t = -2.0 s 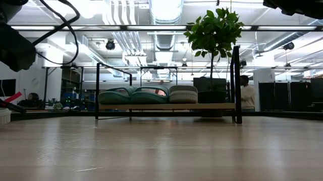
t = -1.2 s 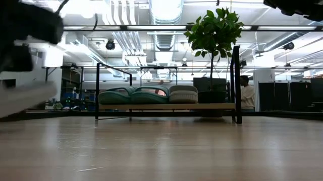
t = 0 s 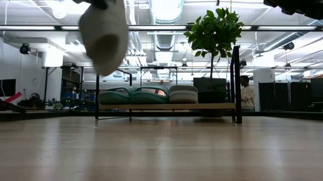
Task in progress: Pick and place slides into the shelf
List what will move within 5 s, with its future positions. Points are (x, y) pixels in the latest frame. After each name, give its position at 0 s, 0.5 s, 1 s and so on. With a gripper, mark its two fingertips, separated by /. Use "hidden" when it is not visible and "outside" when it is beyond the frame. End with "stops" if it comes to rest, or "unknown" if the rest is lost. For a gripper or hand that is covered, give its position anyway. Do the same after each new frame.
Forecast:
white slide sandal: (104, 33) (144, 13) (176, 5) (192, 3) (205, 2) (214, 1) (220, 1) (223, 1) (221, 1) (219, 1) (207, 1)

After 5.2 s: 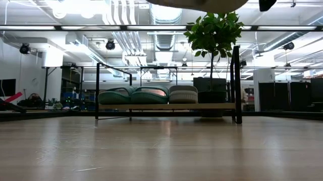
white slide sandal: (202, 1) hidden (169, 0) (171, 0) (172, 0) (167, 0) (162, 1) (180, 5) (178, 13) (177, 14) (179, 15)
robot's left gripper: outside outside outside outside outside outside outside (148, 12)/(148, 12) (143, 17)/(143, 17) (140, 12)/(140, 12) (140, 11)/(140, 11)

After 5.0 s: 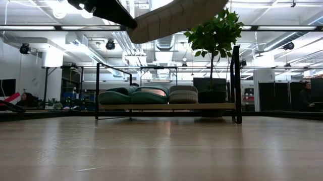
white slide sandal: (180, 15) (180, 12) (179, 11) (179, 10) (216, 4) (246, 2) (259, 3) (264, 3) (266, 3) stops
robot's left gripper: (140, 11)/(140, 11) (140, 2)/(140, 2) outside outside outside outside outside outside outside outside outside

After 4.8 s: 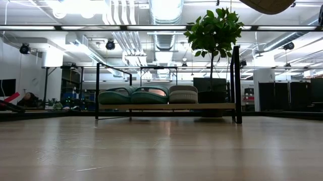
white slide sandal: (267, 3) (266, 3) (259, 4) (238, 10) (213, 18) (204, 39) (211, 57) (213, 64) (217, 74) (215, 79) (215, 84)
robot's left gripper: outside outside outside outside outside (188, 18)/(189, 20) (200, 38)/(200, 40) (202, 45)/(202, 46) (208, 55)/(209, 57) (203, 62)/(203, 64) (206, 68)/(208, 74)

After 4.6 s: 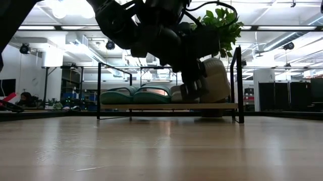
white slide sandal: (214, 80) (215, 85) (216, 90) (216, 93) stops
robot's left gripper: (203, 62)/(203, 64) (207, 67)/(209, 77) (201, 78)/(203, 94) (228, 20)/(224, 8) outside outside outside (115, 7)/(115, 7) (108, 15)/(108, 15) (92, 28)/(92, 28) (83, 37)/(83, 37)

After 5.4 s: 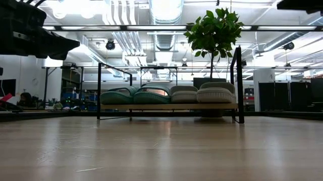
robot's left gripper: (82, 36)/(82, 36) (83, 36)/(83, 36) (83, 39)/(83, 39) (83, 40)/(83, 40) (83, 40)/(83, 40) (83, 42)/(83, 42) (82, 38)/(82, 38) (82, 43)/(82, 43) (82, 47)/(82, 47) stops
robot's right gripper: (280, 2)/(278, 3) outside outside (255, 8)/(253, 9) (259, 40)/(258, 41) (257, 43)/(256, 43) (256, 48)/(255, 49) stops

